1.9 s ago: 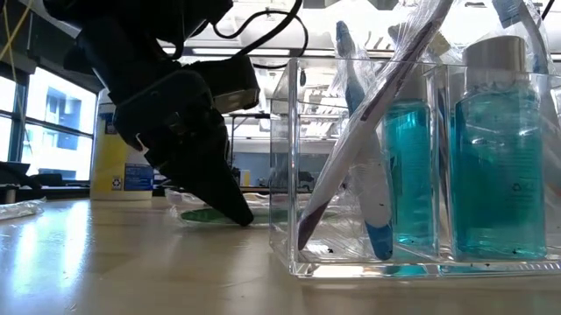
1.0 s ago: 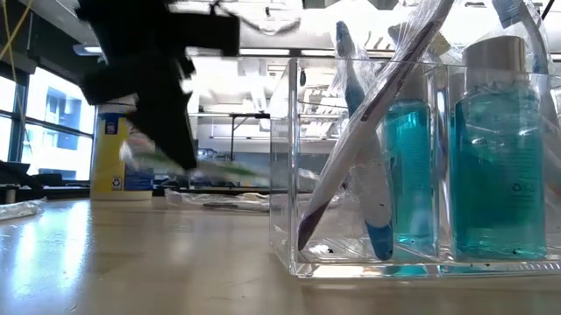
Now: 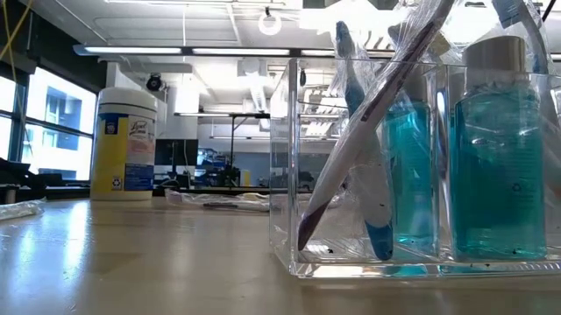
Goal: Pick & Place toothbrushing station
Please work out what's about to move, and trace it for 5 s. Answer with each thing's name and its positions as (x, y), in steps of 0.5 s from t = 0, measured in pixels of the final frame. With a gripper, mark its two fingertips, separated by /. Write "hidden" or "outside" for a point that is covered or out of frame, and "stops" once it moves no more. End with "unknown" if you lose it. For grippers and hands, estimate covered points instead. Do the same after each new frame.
wrapped green toothbrush: hidden hidden hidden hidden hidden hidden hidden hidden hidden (543, 34) (540, 57)

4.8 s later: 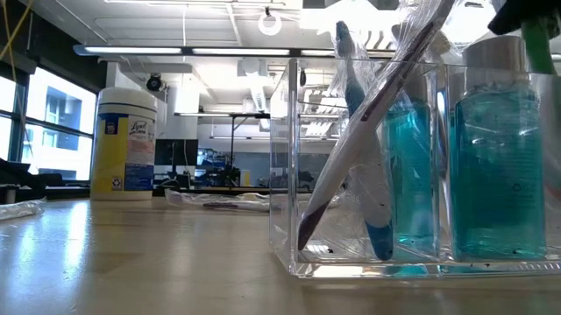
wrapped green toothbrush: (540, 53) (541, 64) (541, 76) (542, 88) stops
right gripper: (494, 28)/(517, 18) (501, 35)/(522, 29) (507, 41)/(527, 40) (513, 48)/(531, 51) (495, 35)/(548, 39) outside outside outside outside outside outside

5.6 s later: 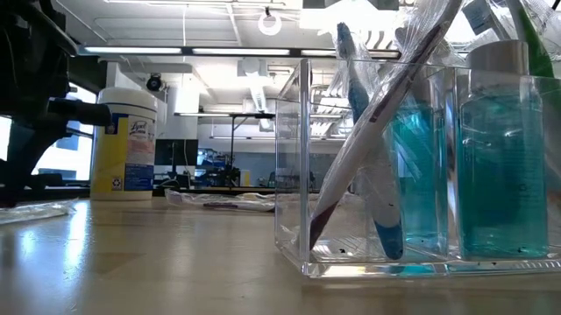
wrapped green and white toothbrush: (26, 213) (26, 213) (26, 213) (26, 213) (26, 213) (26, 213) (26, 213) (26, 213) hidden (9, 223) hidden
left gripper: (8, 208)/(0, 207) (38, 163)/(0, 157) (42, 186)/(0, 182) (37, 190)/(0, 186) (39, 189)/(0, 186) (42, 188)/(0, 185) (47, 187)/(0, 184) (29, 223)/(0, 219) (0, 223)/(0, 220) (0, 214)/(0, 213) outside

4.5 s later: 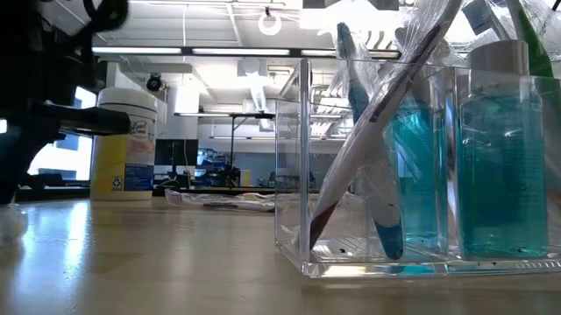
wrapped green and white toothbrush: (9, 223) hidden hidden hidden (351, 7) (334, 25) (320, 63) (325, 94) (328, 99) (343, 101) (358, 101)
left gripper: (0, 214)/(0, 213) outside outside outside outside outside (328, 16)/(322, 20) (339, 43)/(332, 49) (342, 51)/(335, 57) (344, 45)/(334, 71) (330, 24)/(319, 69)

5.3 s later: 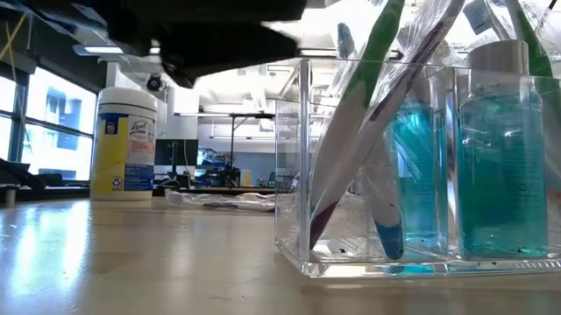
wrapped purple toothbrush: (226, 202) (226, 202) (226, 202) (226, 202) (226, 202) (226, 202) (225, 195) (218, 161) (212, 127) (212, 42) hidden
left gripper: (305, 4)/(297, 48) (203, 13)/(199, 31) (198, 82)/(197, 89) (193, 152)/(195, 147) (194, 171)/(205, 163) (190, 195)/(199, 187) (182, 200)/(192, 191) (173, 160)/(181, 153) (165, 119)/(170, 115) (165, 37)/(170, 34) outside

